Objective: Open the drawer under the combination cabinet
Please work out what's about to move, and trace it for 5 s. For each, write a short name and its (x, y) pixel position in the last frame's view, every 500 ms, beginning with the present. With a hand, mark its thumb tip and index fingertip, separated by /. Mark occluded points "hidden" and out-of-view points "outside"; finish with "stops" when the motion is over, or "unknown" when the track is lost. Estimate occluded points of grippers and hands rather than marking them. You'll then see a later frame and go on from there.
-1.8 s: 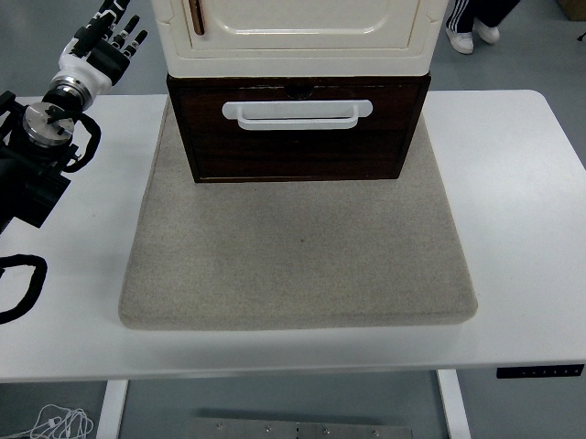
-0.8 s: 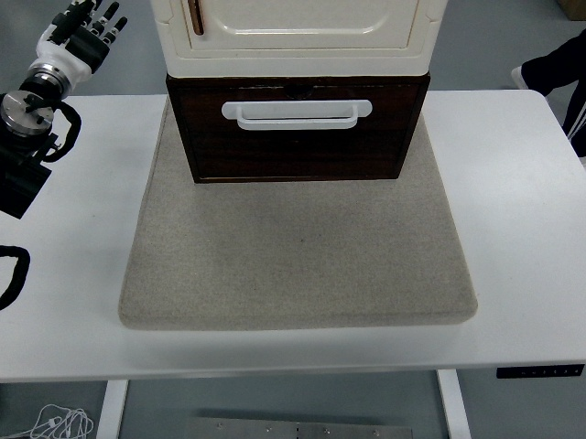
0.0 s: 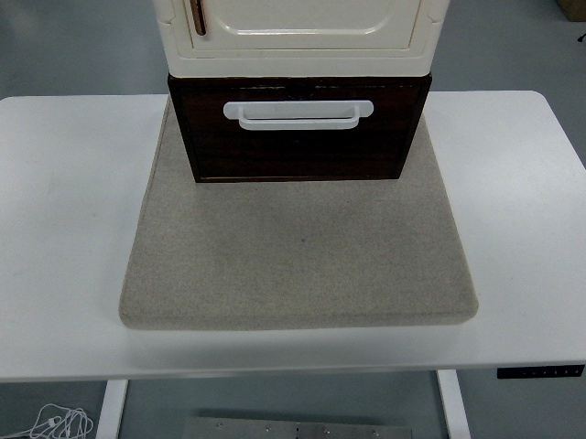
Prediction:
left robot hand: outside outside (417, 47)/(490, 0) (344, 134)/(413, 69) (287, 179)/(341, 106) (272, 160)/(317, 93) (272, 163)/(311, 97) (269, 164)/(307, 101) (266, 161)/(305, 98) (274, 169)/(314, 110) (275, 169)/(313, 109)

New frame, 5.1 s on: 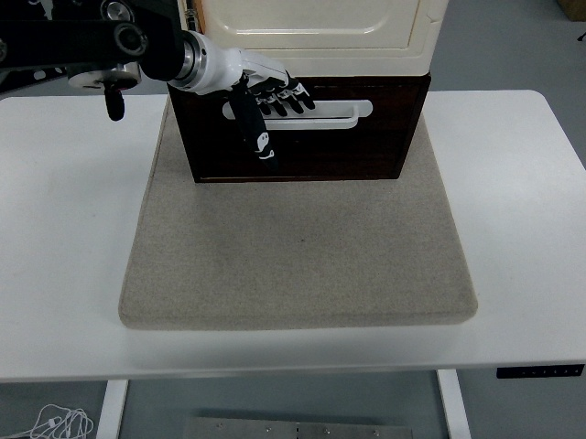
dark wooden drawer with white handle: (299, 113) (299, 115) (301, 121) (302, 127) (303, 131) stops
left robot hand: (275, 168)/(312, 108) (279, 178)/(319, 119) (284, 189)/(329, 133) (284, 200)/(336, 146) (282, 205)/(341, 154) (294, 198)/(362, 145) (381, 138)/(482, 55) outside outside outside outside

